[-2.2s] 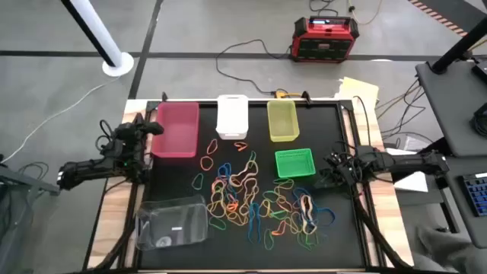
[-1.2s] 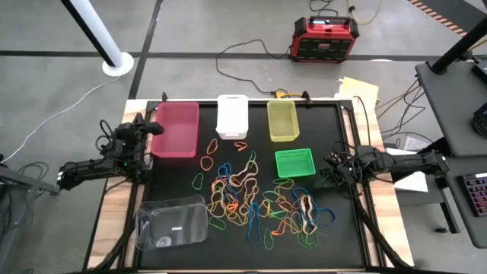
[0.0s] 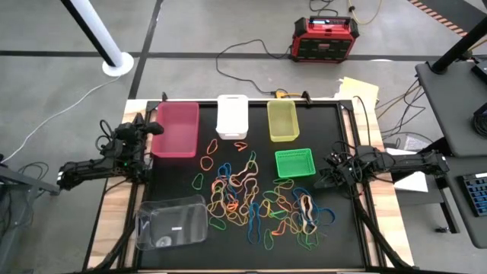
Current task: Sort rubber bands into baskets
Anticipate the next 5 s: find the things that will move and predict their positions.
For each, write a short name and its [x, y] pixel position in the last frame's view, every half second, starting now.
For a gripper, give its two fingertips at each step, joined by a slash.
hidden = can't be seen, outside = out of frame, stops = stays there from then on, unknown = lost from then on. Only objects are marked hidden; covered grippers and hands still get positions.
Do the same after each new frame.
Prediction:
left gripper: [163, 132]/[163, 129] [163, 132]/[163, 129] [163, 132]/[163, 129] [163, 132]/[163, 129] [163, 132]/[163, 129] [163, 132]/[163, 129] [163, 132]/[163, 129] [163, 132]/[163, 129] [182, 140]/[182, 137] [190, 145]/[190, 142] [196, 149]/[196, 146]
right gripper: [315, 187]/[314, 184] [315, 187]/[314, 184] [315, 187]/[314, 184] [315, 187]/[314, 184] [315, 187]/[314, 184] [315, 187]/[314, 184] [316, 186]/[314, 183] [316, 185]/[314, 182] [319, 183]/[317, 180] [318, 169]/[317, 166] [316, 153]/[316, 150]

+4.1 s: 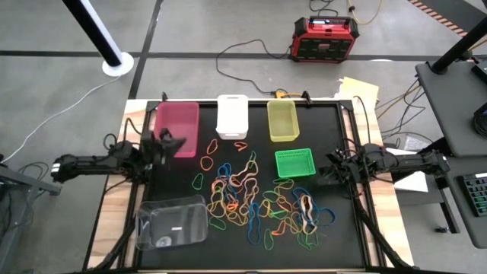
left gripper: [186, 142]/[186, 139] [191, 146]/[191, 143] [197, 150]/[197, 147] [202, 155]/[202, 151] [211, 160]/[212, 158] [220, 166]/[221, 164] [225, 170]/[226, 167] [218, 158]/[219, 155] [214, 151]/[214, 148] stops
right gripper: [320, 183]/[318, 180] [318, 166]/[317, 163] [316, 150]/[316, 147] [314, 133]/[315, 130] [301, 134]/[301, 131] [288, 135]/[288, 132] [277, 155]/[277, 150] [257, 177]/[255, 171] [243, 190]/[240, 184] [239, 190]/[236, 185] [237, 186]/[236, 184]

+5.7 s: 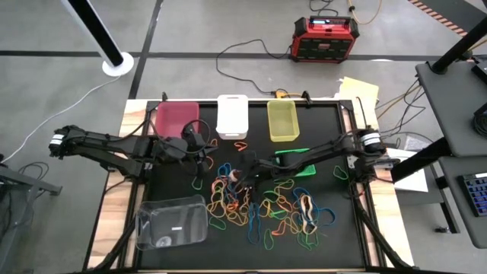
tan rubber band: [240, 176] [249, 169] [259, 160] [256, 162] [264, 143] [279, 116] [281, 118] stops
left gripper: [215, 151]/[215, 148] [215, 151]/[215, 148] [226, 159]/[226, 156] [233, 162]/[233, 158] [234, 162]/[235, 157] [234, 161]/[234, 156] [234, 161]/[234, 156] [235, 161]/[235, 157] [234, 168]/[235, 163] [228, 193]/[232, 188] [228, 196]/[233, 192]
right gripper: [237, 178]/[236, 176] [247, 165]/[247, 163] [257, 159]/[257, 157] [256, 159]/[256, 157] [265, 137]/[266, 135] [277, 112]/[279, 110] [278, 112]/[282, 110] [275, 121]/[280, 115] [272, 139]/[273, 132] [279, 170]/[279, 162] [281, 174]/[281, 163]

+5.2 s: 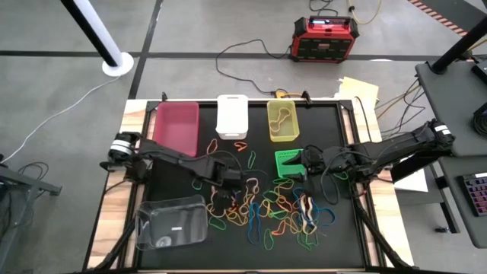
blue rubber band: hidden hidden hidden hidden [222, 193] [200, 204] [190, 221] [186, 243] stops
left gripper: [228, 197]/[234, 193] [227, 196]/[233, 193] [229, 194]/[231, 193] [230, 194]/[232, 192] [222, 196]/[224, 195] [200, 203]/[202, 201] [190, 216]/[192, 214] [188, 233]/[190, 231] [189, 235]/[191, 234] [185, 241]/[188, 240] [180, 244]/[182, 245]

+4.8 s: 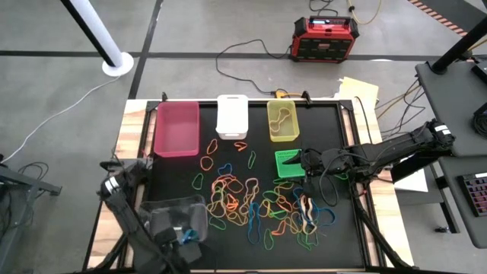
blue rubber band: [187, 241] [187, 243] [187, 242] [186, 243] [187, 243] [187, 243] [187, 242] [188, 241] [189, 238] [191, 235] [192, 231]
left gripper: [180, 243]/[183, 244] [179, 246]/[181, 247] [178, 246]/[181, 248] [179, 245]/[181, 247] [180, 244]/[183, 246] [180, 244]/[183, 245] [181, 243]/[183, 244] [181, 241]/[184, 243] [182, 238]/[185, 240] [183, 235]/[186, 236] [185, 229]/[188, 230]

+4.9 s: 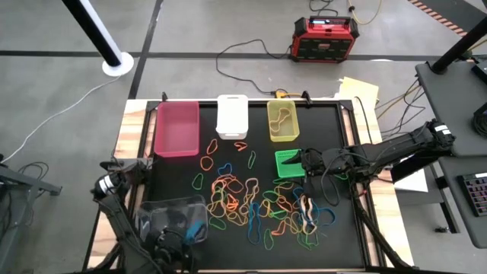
blue rubber band: [193, 232] [191, 220] [185, 212] hidden [172, 221] stops
tan rubber band: [249, 196] [249, 196] [249, 196] [249, 196] [249, 196] [249, 196] [249, 196] [249, 196] [248, 196] [249, 189] [255, 152]
left gripper: [185, 231]/[187, 232] [187, 216]/[190, 217] [183, 203]/[188, 205] [180, 194]/[190, 197] [193, 181]/[200, 182] [199, 167]/[202, 160] [194, 161]/[196, 154] stops
right gripper: [282, 178]/[282, 162] [282, 178]/[282, 162] [282, 178]/[282, 162] [282, 177]/[281, 161] [278, 172]/[276, 156] [266, 169]/[263, 153] [254, 186]/[246, 179] [252, 189]/[245, 185] [251, 191]/[247, 188] [250, 185]/[248, 183] [255, 150]/[253, 148]

